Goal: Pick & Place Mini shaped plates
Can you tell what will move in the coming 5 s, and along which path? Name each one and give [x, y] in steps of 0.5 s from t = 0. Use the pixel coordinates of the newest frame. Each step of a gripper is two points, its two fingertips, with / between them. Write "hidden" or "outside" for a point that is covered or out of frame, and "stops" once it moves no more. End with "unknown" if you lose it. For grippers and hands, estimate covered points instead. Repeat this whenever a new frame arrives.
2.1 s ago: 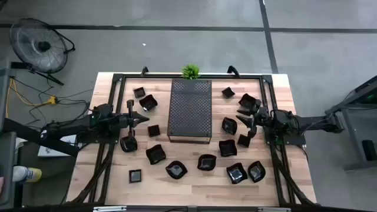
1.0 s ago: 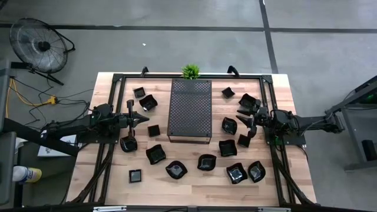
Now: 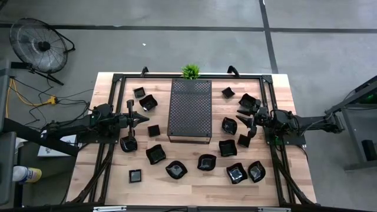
robot's right gripper: [236, 116]/[237, 111] [236, 115]/[237, 111] [240, 105]/[242, 101] [241, 104]/[244, 100] [233, 109]/[236, 105] [239, 109]/[242, 105] [243, 112]/[248, 106] [244, 110]/[249, 104] [243, 108]/[248, 102] [242, 108]/[246, 103] [242, 108]/[245, 104]

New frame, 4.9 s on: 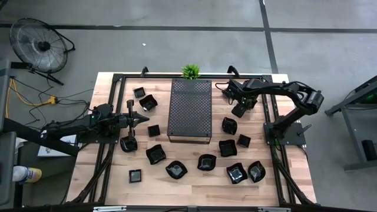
black square dish: [248, 102] [248, 102] [249, 102] [249, 103] [248, 104] [242, 102] [233, 100] [224, 102] [213, 100] [201, 92] [195, 88]
robot's right gripper: [242, 108]/[245, 104] [243, 107]/[244, 105] [243, 106]/[244, 106] [244, 107]/[244, 107] [244, 108]/[244, 108] [237, 103]/[237, 103] [227, 102]/[227, 102] [218, 105]/[218, 105] [207, 99]/[207, 99] [198, 92]/[198, 92] [194, 91]/[194, 91]

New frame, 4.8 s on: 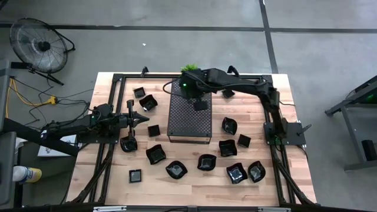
robot's right gripper: [193, 92]/[193, 92] [194, 91]/[194, 91] [195, 90]/[195, 90] [195, 90]/[195, 90] [196, 90]/[196, 90] [196, 93]/[196, 90] [199, 91]/[199, 86] [215, 91]/[216, 86] [229, 109]/[230, 104] [236, 130]/[236, 125] [232, 149]/[232, 143]

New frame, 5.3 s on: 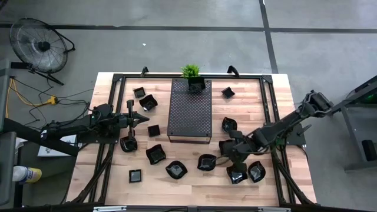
black square dish: [228, 148] [228, 148] [228, 148] [228, 148] [229, 148] [230, 148] [231, 149] [233, 150] [235, 153] [234, 149] [226, 132]
robot's right gripper: [228, 158]/[228, 152] [227, 161]/[227, 156] [227, 160]/[227, 155] [227, 160]/[227, 155] [228, 159]/[228, 156] [228, 158]/[228, 157] [229, 158]/[229, 158] [230, 156]/[230, 156] [233, 146]/[233, 146] [226, 131]/[226, 131] [217, 115]/[217, 115]

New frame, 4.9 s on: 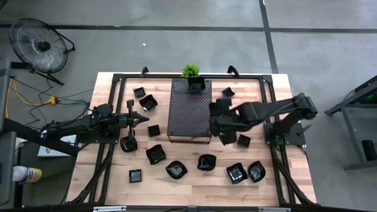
black square dish: [227, 136] [220, 116] [209, 97] [203, 90] [197, 84] stops
robot's right gripper: [218, 118]/[218, 118] [210, 102]/[210, 102] [202, 91]/[202, 91] [193, 84]/[193, 84] [189, 81]/[189, 81] [193, 83]/[193, 83] [195, 86]/[195, 86] stops

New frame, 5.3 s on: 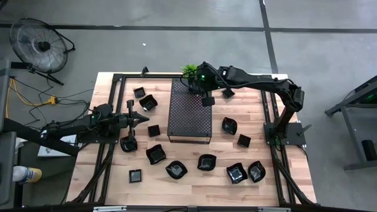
robot's right gripper: [196, 89]/[196, 88] [197, 88]/[196, 85] [210, 105]/[210, 102] [217, 136]/[217, 133] [227, 162]/[227, 158] [233, 175]/[232, 172] [236, 184]/[235, 180] [241, 185]/[240, 177] [240, 185]/[239, 179] stops

